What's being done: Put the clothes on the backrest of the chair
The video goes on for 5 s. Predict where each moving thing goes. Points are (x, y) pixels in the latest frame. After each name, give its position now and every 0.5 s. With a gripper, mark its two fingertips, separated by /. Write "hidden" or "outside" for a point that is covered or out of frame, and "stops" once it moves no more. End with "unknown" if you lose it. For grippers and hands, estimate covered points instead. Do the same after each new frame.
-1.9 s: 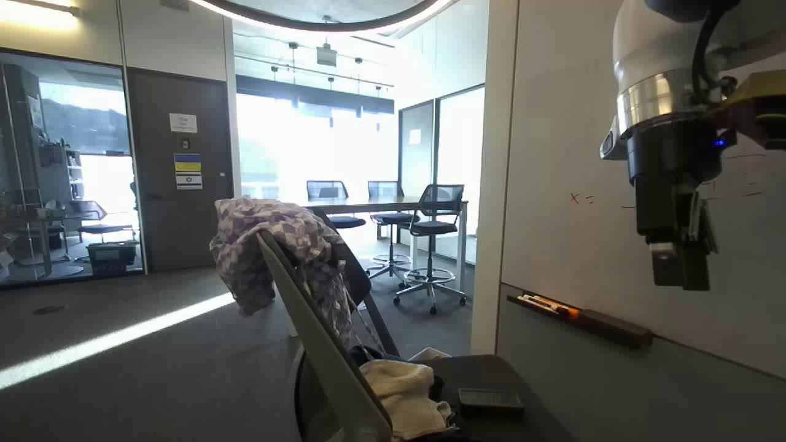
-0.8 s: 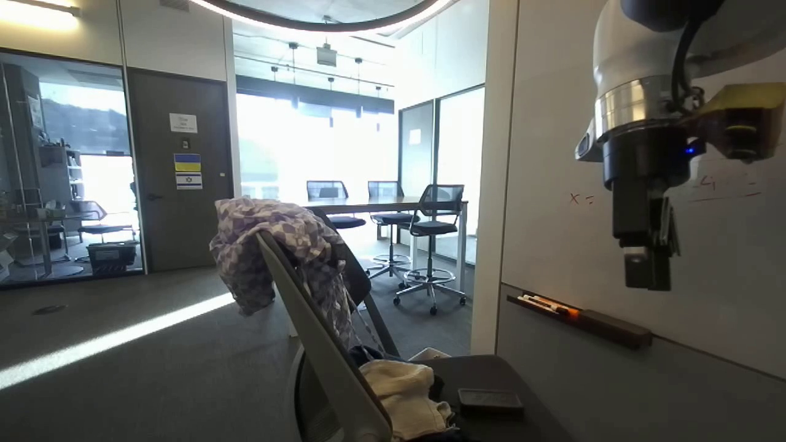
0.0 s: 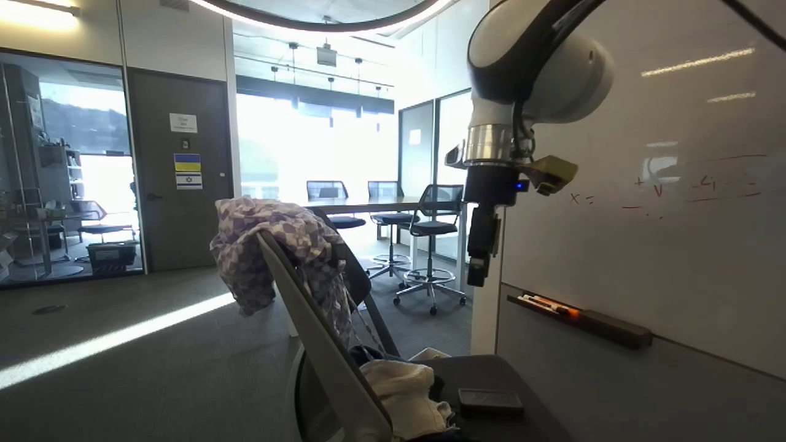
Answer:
cream knitted garment: (403, 398) (403, 398) (403, 398) (404, 400) (404, 405) (408, 398) (418, 365) (443, 301) (451, 222) (411, 166) (364, 136)
dark blue jeans: (405, 403) (405, 403) (405, 403) (406, 404) (408, 408) (413, 405) (428, 394) (454, 358) (468, 308) (434, 254) (388, 223)
gripper: (482, 276)/(477, 286) (425, 321)/(417, 338) (431, 366)/(421, 385) (405, 369)/(394, 389) (392, 392)/(385, 404) (390, 396)/(388, 398) (422, 341)/(420, 342) (462, 257)/(459, 257) (481, 165)/(478, 166) (434, 98)/(430, 99) (366, 66)/(363, 67)

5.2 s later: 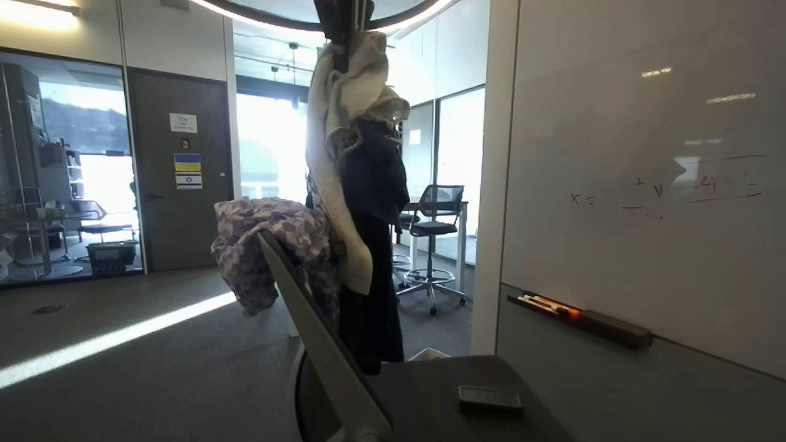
cream knitted garment: (348, 129) (312, 132) (281, 167) (272, 185) (257, 192) (249, 203) (250, 214) (250, 221) (244, 212) (244, 223) (252, 261)
dark blue jeans: (371, 219) (344, 214) (327, 228) (321, 233) (316, 235) (312, 236) (311, 237) (310, 236) (309, 233) (306, 229) (300, 226)
gripper: (345, 70)/(342, 71) (293, 68)/(291, 69) (254, 111)/(252, 112) (236, 133)/(235, 133) (209, 150)/(208, 150) (198, 176)/(197, 177) (205, 205)/(205, 205) (209, 211)/(208, 212) (214, 176)/(212, 171) (227, 150)/(223, 140) (293, 120)/(286, 103)

